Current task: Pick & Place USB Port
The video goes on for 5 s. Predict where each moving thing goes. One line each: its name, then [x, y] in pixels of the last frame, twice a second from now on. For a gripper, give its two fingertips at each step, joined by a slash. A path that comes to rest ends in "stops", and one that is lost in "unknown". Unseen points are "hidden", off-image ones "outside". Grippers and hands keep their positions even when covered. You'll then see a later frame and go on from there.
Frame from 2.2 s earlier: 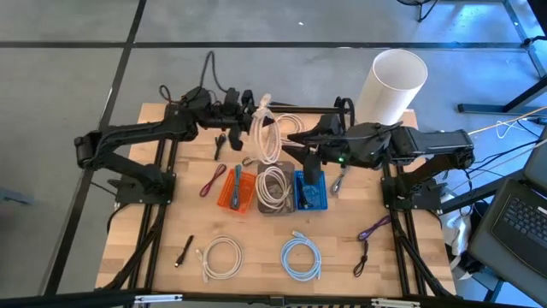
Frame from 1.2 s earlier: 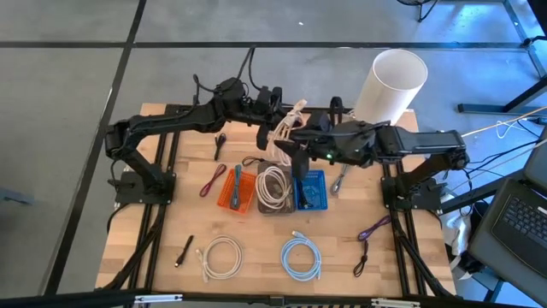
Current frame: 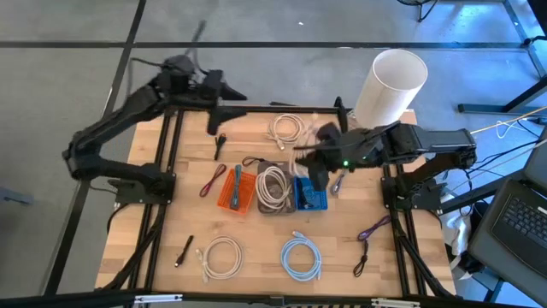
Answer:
large white coiled cable: [304, 152] [284, 175] [276, 186] [278, 189] [280, 192] [281, 194] stops
gray tray: [276, 187] [276, 187] [277, 188] [280, 189] [282, 190] [284, 191] stops
white coiled cable: [273, 187] [273, 187] [274, 188] [276, 189] [278, 190] [280, 190] stops
robot's left gripper: [247, 100]/[247, 114] [222, 98]/[222, 112] [220, 100]/[221, 114] [220, 98]/[221, 112] [221, 98]/[222, 112] [225, 98]/[227, 111] [226, 99]/[228, 112] [226, 99]/[227, 112] [226, 99]/[227, 112] [216, 114]/[218, 126] [206, 121]/[215, 128]
robot's right gripper: [296, 163]/[296, 162] [283, 195]/[284, 195] [264, 198]/[264, 198] [265, 196]/[266, 196] [274, 196]/[274, 196] [275, 195]/[276, 195] [270, 194]/[273, 193] [272, 194]/[277, 193] [281, 186]/[287, 183] [325, 148]/[334, 142] [337, 143]/[347, 138]

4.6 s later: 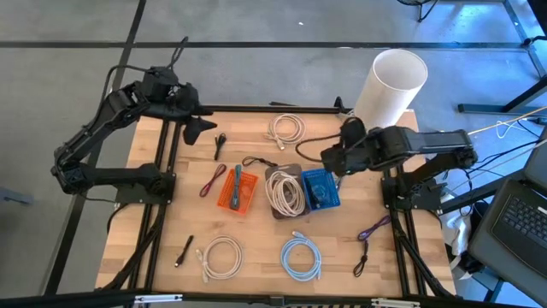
black bundled cable: [220, 145] [220, 145] [220, 145] [220, 145] [220, 143] [220, 140] [229, 124] [248, 119] [265, 124] [281, 128] [296, 132]
robot's left gripper: [213, 115]/[216, 125] [204, 124]/[214, 130] [210, 134]/[221, 138] [213, 143]/[224, 148] [212, 148]/[222, 153] [218, 146]/[219, 146] [234, 125]/[235, 125] [250, 119]/[250, 120] [270, 130]/[270, 131] [296, 135]/[296, 136] [302, 136]/[300, 139]
robot's right gripper: [333, 147]/[344, 142] [337, 141]/[347, 136] [341, 135]/[351, 129] [344, 132]/[353, 124] [344, 135]/[353, 127] [344, 135]/[353, 128] [344, 133]/[353, 125] [315, 137]/[322, 128] [293, 137]/[297, 125] [293, 135]/[297, 124] [295, 131]/[296, 129]

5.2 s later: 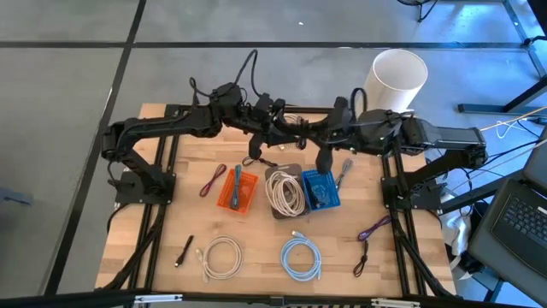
black bundled cable: [303, 133] [311, 152] [320, 170] [324, 183] [320, 188] [318, 191] stops
robot's left gripper: [301, 134]/[298, 140] [262, 122]/[264, 130] [245, 115]/[249, 123] [241, 118]/[245, 125] [241, 118]/[245, 126] [241, 116]/[244, 125] stops
robot's right gripper: [300, 128]/[301, 125] [337, 139]/[338, 137] [335, 164]/[337, 163] [325, 181]/[327, 180] [314, 183]/[316, 182] [315, 184]/[317, 183] [315, 188]/[317, 188] [309, 189]/[319, 185] [337, 158]/[348, 153] [361, 157]/[371, 156] [358, 161]/[365, 164]

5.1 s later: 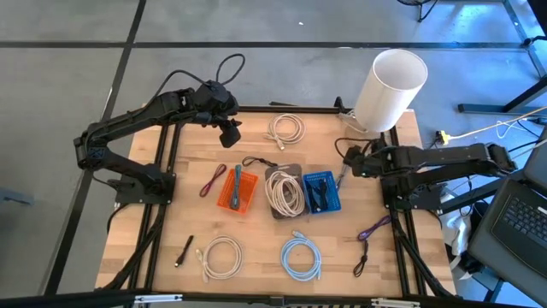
robot's right gripper: [353, 163]/[360, 166] [342, 171]/[349, 175] [338, 172]/[342, 174] [336, 168]/[340, 170] [334, 167]/[339, 169] [336, 170]/[339, 171] [337, 170]/[338, 171] [336, 170]/[338, 171] [333, 168]/[340, 171] [334, 169]/[340, 171] [341, 172]/[341, 172]

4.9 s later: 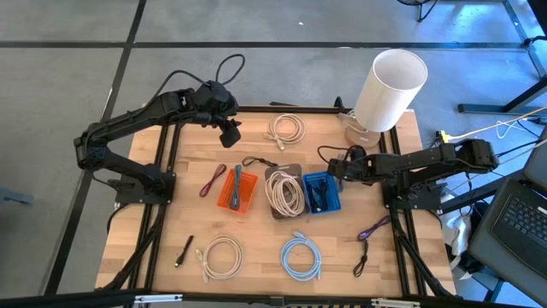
gray bundled cable: [341, 174] [343, 164] [338, 125] [325, 121] [322, 124] [321, 126] [306, 128] [265, 140] [243, 156] [242, 170] [240, 184]
robot's left gripper: [236, 115]/[240, 124] [236, 115]/[240, 124] [252, 110]/[256, 118] [296, 98]/[297, 107] [320, 110]/[317, 120] [322, 117]/[322, 118] [316, 121]/[316, 121] [263, 127]/[263, 128] [245, 153]/[246, 153] [241, 166]/[242, 166] [243, 177]/[243, 177]
robot's right gripper: [340, 172]/[341, 172] [342, 162]/[342, 162] [337, 124]/[337, 124] [324, 121]/[324, 121] [320, 123]/[320, 122] [319, 124]/[319, 124] [335, 121]/[338, 115] [352, 133]/[356, 128] [355, 129]/[360, 123] stops

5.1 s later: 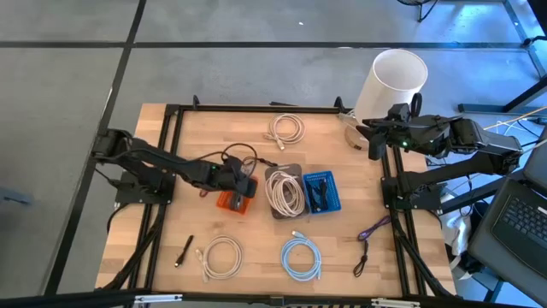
thin white coiled cable: [220, 258] [220, 258] [220, 258] [220, 258] [220, 258] [220, 258] [221, 257] [223, 244] [223, 240] [222, 239] [216, 237]
robot's left gripper: [245, 179]/[246, 179] [250, 180]/[253, 182] [251, 171]/[257, 176] [227, 196]/[228, 202] [205, 200]/[207, 207] [223, 234]/[222, 242] [224, 236]/[223, 244] [225, 229]/[224, 237] [221, 226]/[220, 232] [218, 222]/[218, 228] [212, 223]/[213, 224]

